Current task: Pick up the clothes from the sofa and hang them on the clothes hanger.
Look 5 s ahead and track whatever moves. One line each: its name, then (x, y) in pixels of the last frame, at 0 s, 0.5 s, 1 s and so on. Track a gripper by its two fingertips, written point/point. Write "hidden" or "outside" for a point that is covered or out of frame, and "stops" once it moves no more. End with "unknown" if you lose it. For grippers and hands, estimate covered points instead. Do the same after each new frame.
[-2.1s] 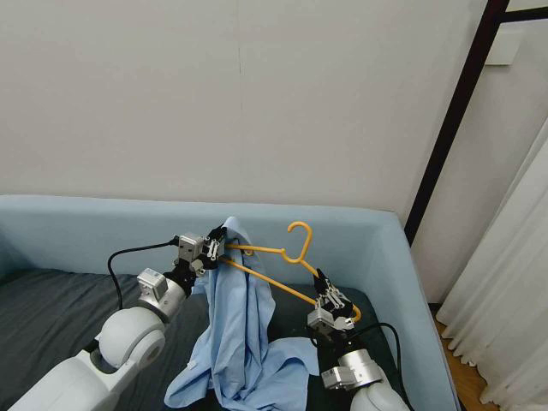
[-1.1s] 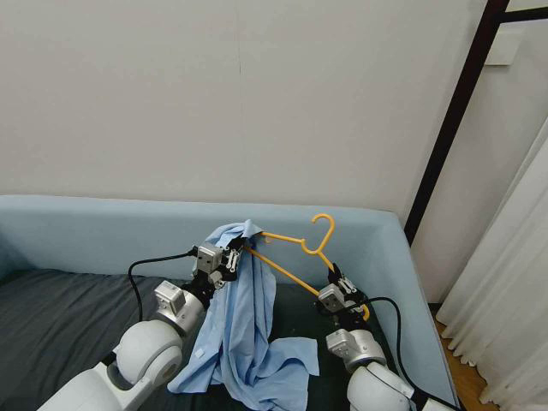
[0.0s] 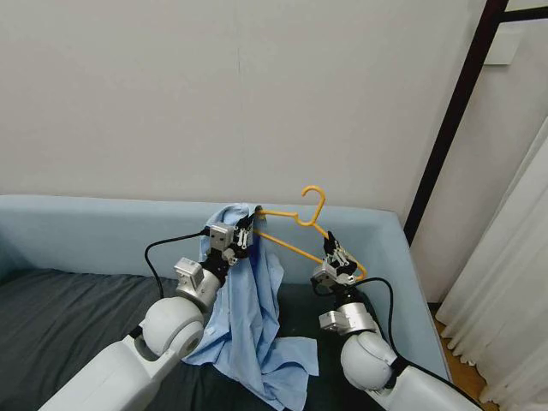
light blue shirt: (248, 313) (249, 302) (249, 292) (245, 290) (239, 291) (248, 284) (265, 270) (262, 283) (255, 285) (254, 279) (255, 275)
orange plastic hanger: (301, 232) (300, 227) (299, 222) (295, 226) (290, 233) (293, 225) (305, 210) (294, 235) (285, 242) (289, 232) (290, 226)
robot's left gripper: (251, 214)/(252, 214) (270, 206)/(270, 206) (262, 222)/(262, 222) (266, 201)/(266, 202) (280, 227)/(280, 227) (263, 226)/(264, 226) (258, 168)/(259, 168) (266, 210)/(266, 211) (269, 230)/(269, 230) (266, 230)/(266, 230) (224, 239)/(240, 250)
robot's right gripper: (328, 236)/(327, 237) (314, 230)/(313, 231) (331, 226)/(330, 227) (310, 244)/(309, 245) (309, 240)/(307, 241) (322, 235)/(320, 236) (361, 169)/(359, 170) (315, 250)/(314, 252) (308, 238)/(306, 239) (319, 235)/(317, 236) (322, 229)/(321, 230)

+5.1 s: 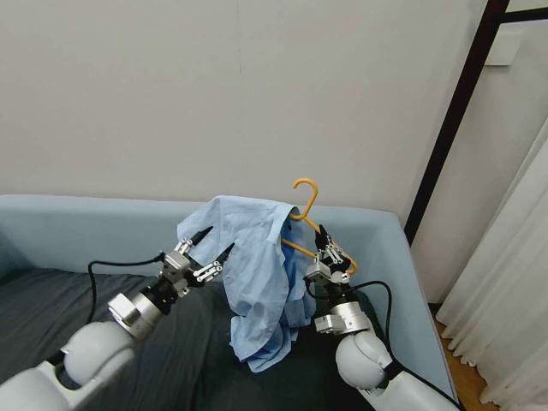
light blue shirt: (255, 274) (241, 284) (242, 286) (248, 286) (248, 286) (248, 286) (249, 281) (245, 277) (243, 277) (244, 277) (255, 272)
orange plastic hanger: (290, 225) (275, 239) (281, 242) (286, 238) (284, 232) (282, 225) (276, 211) (267, 207) (264, 207) (267, 206) (266, 202)
robot's left gripper: (211, 230)/(232, 245) (222, 196)/(229, 230) (254, 214)/(249, 242) (257, 230)/(252, 245) (247, 240)/(247, 242) (250, 235)/(250, 236) (247, 219)/(247, 220) (237, 219)/(237, 220) (234, 220)/(234, 221) (238, 218)/(238, 219) (239, 214)/(239, 214)
robot's right gripper: (320, 229)/(319, 230) (302, 242)/(301, 243) (313, 245)/(312, 246) (315, 240)/(314, 241) (310, 243)/(309, 244) (307, 238)/(292, 246) (337, 273)/(306, 275) (299, 292)/(284, 284) (286, 287)/(276, 282) (284, 278)/(281, 277) (319, 250)/(319, 250)

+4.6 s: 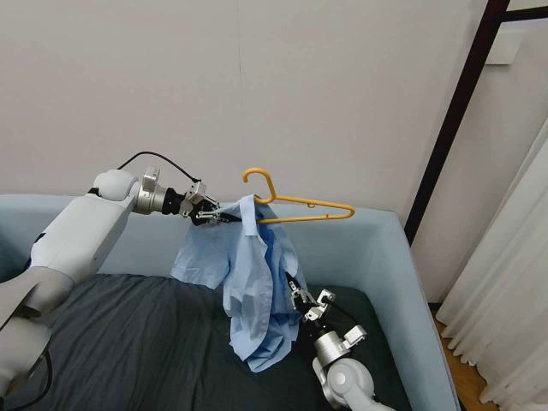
light blue shirt: (244, 277) (258, 271) (278, 270) (282, 264) (287, 255) (293, 261) (302, 266) (308, 271) (295, 271) (282, 271) (279, 268)
orange plastic hanger: (268, 205) (265, 201) (275, 202) (274, 196) (276, 191) (298, 196) (302, 199) (306, 202) (292, 203) (278, 204) (273, 199)
robot's left gripper: (239, 218)/(239, 218) (238, 214)/(238, 215) (245, 216)/(245, 216) (243, 208)/(243, 209) (244, 202)/(244, 202) (261, 207)/(261, 207) (270, 212)/(270, 213) (273, 212)/(273, 213) (273, 211)/(273, 211) (249, 207)/(249, 207) (236, 205)/(236, 205)
robot's right gripper: (287, 275)/(287, 275) (331, 243)/(331, 243) (359, 208)/(358, 208) (370, 186)/(369, 186) (384, 171)/(383, 171) (342, 185)/(342, 185) (329, 242)/(329, 242) (311, 263)/(311, 263) (313, 268)/(308, 271) (330, 254)/(312, 273) (354, 208)/(328, 234)

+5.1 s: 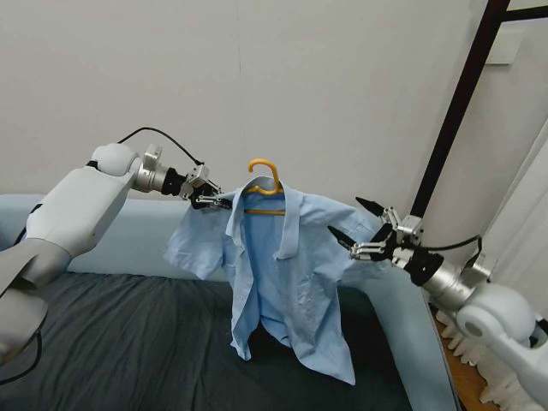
light blue shirt: (279, 267) (303, 289) (305, 296) (305, 293) (309, 283) (321, 263) (332, 243) (344, 242) (355, 237) (349, 236) (344, 232)
orange plastic hanger: (273, 198) (301, 228) (307, 236) (308, 234) (314, 220) (327, 190) (341, 160) (351, 155) (354, 145) (347, 144) (347, 141)
robot's left gripper: (239, 205)/(239, 206) (266, 230)/(266, 231) (272, 235)/(272, 236) (276, 233)/(276, 234) (276, 220)/(273, 228) (243, 165)/(244, 190) (209, 145)/(225, 167) (210, 182)/(239, 186) (257, 205)/(285, 213) (315, 180)/(335, 198) (323, 187)/(330, 196)
robot's right gripper: (357, 201)/(332, 226) (359, 223)/(345, 251) (356, 253)/(351, 272) (359, 264)/(358, 266) (357, 256)/(357, 257) (373, 248)/(373, 248) (386, 208)/(385, 208) (380, 196)/(379, 196) (381, 185)/(380, 185) (374, 185)/(373, 185) (373, 182)/(372, 182)

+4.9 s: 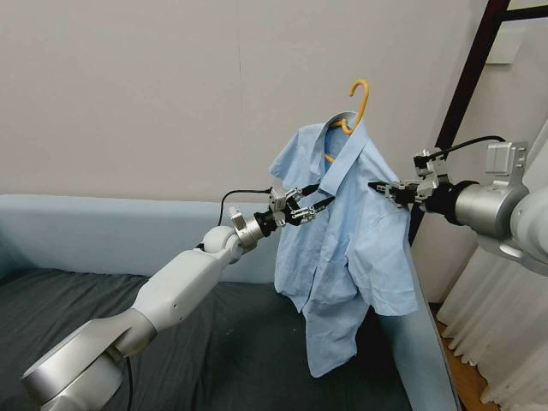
light blue shirt: (344, 233) (342, 229) (350, 220) (354, 217) (353, 218) (351, 212) (348, 215) (349, 222) (347, 218) (357, 217) (378, 190)
orange plastic hanger: (347, 141) (348, 139) (355, 129) (359, 123) (360, 123) (359, 122) (354, 122) (355, 127) (355, 134) (363, 112) hidden
robot's left gripper: (321, 186)/(331, 199) (325, 182)/(325, 182) (329, 141)/(329, 141) (326, 175)/(327, 175) (327, 165)/(328, 166) (318, 159)/(318, 159) (333, 168)/(333, 168) (323, 167)/(323, 167) (313, 163)/(314, 163) (233, 186)/(254, 190) (179, 224)/(214, 226)
robot's right gripper: (374, 182)/(373, 182) (374, 180)/(373, 181) (383, 168)/(382, 168) (387, 167)/(386, 167) (389, 168)/(389, 168) (387, 164)/(386, 164) (380, 165)/(379, 165) (382, 170)/(381, 170) (385, 176)/(384, 176) (386, 151)/(385, 151) (398, 79)/(397, 79)

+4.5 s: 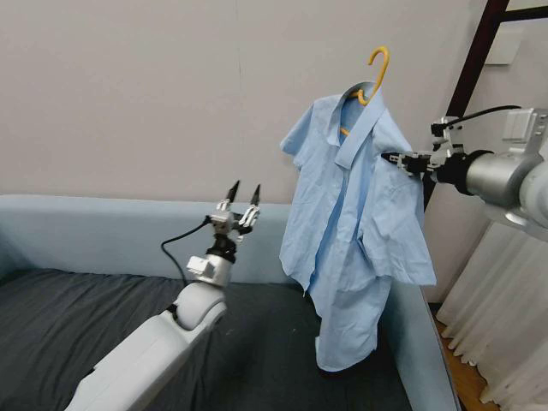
light blue shirt: (357, 217) (378, 190) (399, 163) (419, 144) (440, 158) (461, 171) (454, 167) (452, 160) (452, 161) (451, 165) (449, 168)
orange plastic hanger: (363, 112) hidden hidden hidden hidden hidden hidden hidden hidden hidden (505, 56)
robot's left gripper: (233, 186)/(254, 190) (179, 224)/(214, 226) (155, 225)/(193, 225) (123, 225)/(165, 224) (108, 220)/(152, 218) (107, 220)/(152, 217) (97, 216)/(142, 213) (93, 212)/(137, 209) (84, 213)/(128, 208) (101, 207)/(142, 203) (106, 205)/(146, 201)
robot's right gripper: (386, 151)/(385, 151) (398, 79)/(397, 79) (446, 17)/(445, 17) (473, 46)/(472, 46) (506, 48)/(504, 48) (522, 70)/(521, 70) (506, 73)/(505, 73) (495, 66)/(493, 66) (493, 74)/(491, 74) (493, 82)/(491, 82) (494, 88)/(492, 88)

